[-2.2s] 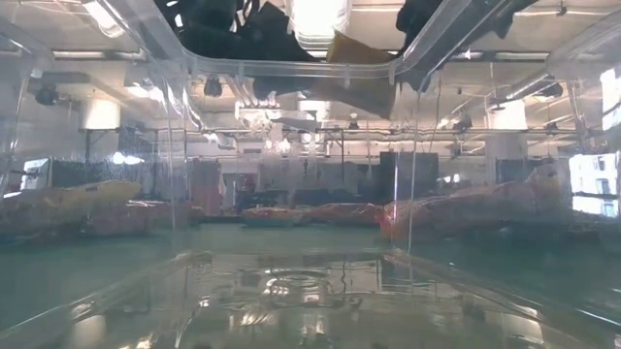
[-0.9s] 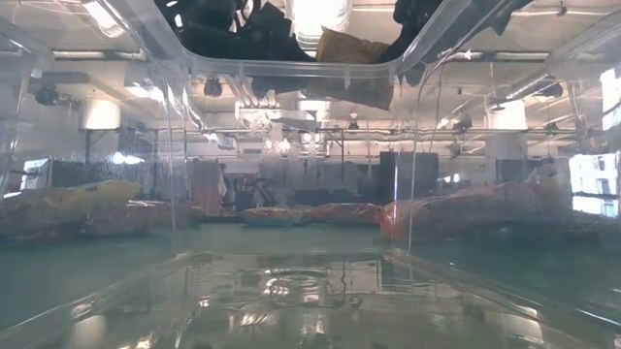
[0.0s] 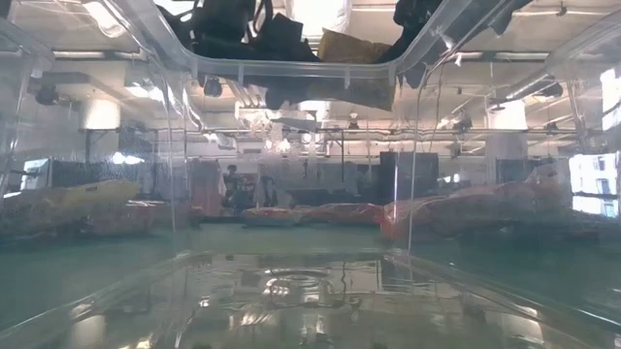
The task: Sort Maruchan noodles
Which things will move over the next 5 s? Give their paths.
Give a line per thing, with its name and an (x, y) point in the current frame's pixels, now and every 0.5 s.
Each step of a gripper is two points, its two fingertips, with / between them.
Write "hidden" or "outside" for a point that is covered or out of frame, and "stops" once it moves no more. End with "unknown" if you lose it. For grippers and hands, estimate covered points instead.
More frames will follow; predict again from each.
yellow noodle packet: (354, 70) (354, 70) (354, 73) (350, 57) hidden hidden hidden hidden hidden hidden hidden
left gripper: (345, 96)/(343, 85) (344, 96)/(343, 85) (344, 98)/(343, 86) (341, 83)/(339, 73) outside outside outside outside outside outside outside
right gripper: (372, 67)/(377, 59) (372, 67)/(377, 59) (392, 74)/(390, 54) (422, 66)/(416, 44) (421, 51)/(414, 30) (411, 36)/(403, 15) (403, 23)/(395, 3) outside outside outside outside

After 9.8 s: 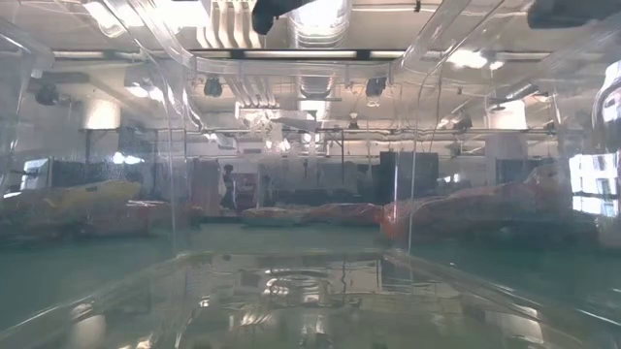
red Saucy Noods packet: (431, 217) (431, 217) (431, 217) (431, 217) (430, 217) (428, 217) (409, 217) (409, 217) (398, 218) (372, 218) (343, 217)
left gripper: outside outside (344, 122)/(365, 93) (348, 124)/(368, 94) (346, 145)/(366, 117) (333, 142)/(354, 116) (331, 142)/(353, 116) (331, 142)/(353, 116) (331, 142)/(353, 116) (324, 146)/(347, 122) (308, 156)/(332, 138)
right gripper: outside outside (437, 105)/(430, 92) (434, 143)/(429, 130) (424, 191)/(419, 180) (419, 208)/(413, 201) (410, 209)/(404, 206) (413, 208)/(407, 205) (410, 209)/(402, 205) (389, 209)/(381, 205) (362, 207)/(353, 205)

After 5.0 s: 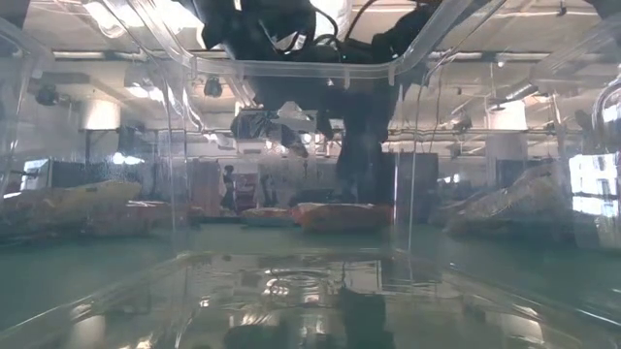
red Saucy Noods packet: (343, 217) (343, 217) (337, 216) (322, 216) (319, 216) (320, 213) (312, 211) (301, 215) (304, 214) (303, 209) (302, 205)
left gripper: (308, 156)/(332, 138) (288, 185)/(314, 162) (276, 203)/(302, 179) (274, 208)/(299, 184) (272, 210)/(299, 187) (274, 208)/(303, 184) (274, 205)/(304, 181) (268, 208)/(298, 184) (262, 220)/(292, 199) (255, 225)/(287, 208) (248, 230)/(282, 217)
right gripper: (362, 207)/(353, 205) (373, 208)/(363, 206) (378, 208)/(368, 207) (373, 208)/(364, 206) (356, 208)/(363, 207) (345, 204)/(361, 207) (334, 196)/(359, 205) (328, 197)/(357, 206) (325, 192)/(356, 200) (324, 181)/(355, 192) (323, 169)/(355, 184)

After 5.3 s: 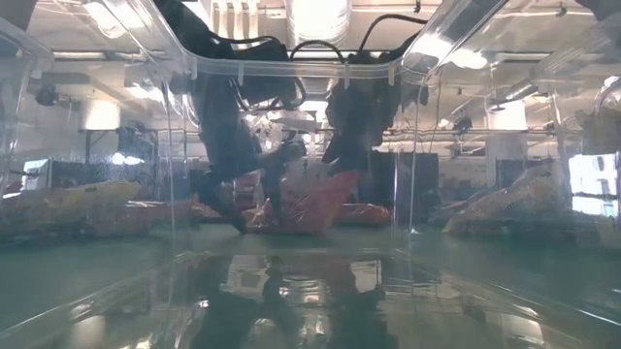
red Saucy Noods packet: (302, 202) (302, 202) (302, 202) (302, 202) (302, 202) (302, 201) (301, 200) (300, 187) (304, 131) (298, 99) (288, 75)
left gripper: (244, 233)/(278, 222) (244, 233)/(278, 222) (244, 233)/(278, 222) (244, 233)/(278, 222) (244, 233)/(278, 222) (246, 233)/(278, 222) (246, 226)/(277, 214) (238, 174)/(267, 160) (205, 158)/(234, 150) (197, 157)/(226, 152) (196, 158)/(225, 155)
right gripper: (322, 162)/(354, 179) (322, 163)/(353, 180) (319, 169)/(352, 183) (318, 172)/(352, 185) (321, 178)/(349, 189) (318, 178)/(340, 182) (322, 178)/(336, 179) (318, 163)/(331, 163) (321, 109)/(334, 106) (311, 69)/(326, 66) (296, 34)/(314, 33)

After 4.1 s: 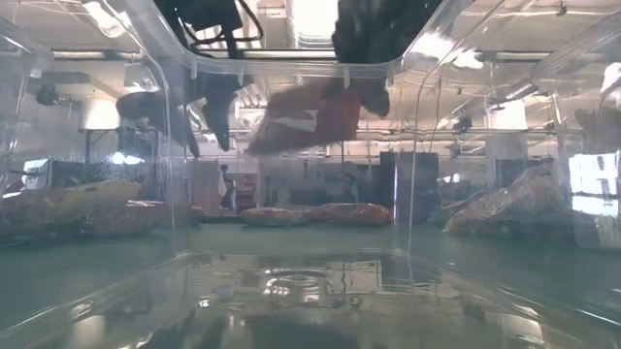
red Saucy Noods packet: (306, 118) (296, 94) (286, 70) (278, 64) (276, 132) (284, 135) (297, 154) (299, 160) (309, 170) (314, 175) (313, 175)
clear plastic bin: (299, 179) (297, 179) (295, 179) (292, 179) (285, 180) (286, 181) (298, 181) (301, 182) (307, 183) stops
left gripper: (197, 157)/(226, 150) (197, 157)/(225, 153) (196, 158)/(225, 155) (196, 158)/(224, 157) (197, 158)/(225, 157) (203, 153)/(232, 151) (231, 131)/(262, 121) (246, 114)/(278, 94) (254, 107)/(281, 83) (246, 112)/(269, 89) (235, 133)/(263, 112)
right gripper: (322, 96)/(335, 93) (308, 62)/(323, 60) (293, 27)/(312, 27) (281, 10)/(302, 10) (278, 57)/(299, 58) (283, 56)/(304, 58) (296, 85)/(315, 84) (299, 95)/(319, 94) (307, 77)/(350, 88) (312, 36)/(378, 61) (340, 69)/(384, 86)

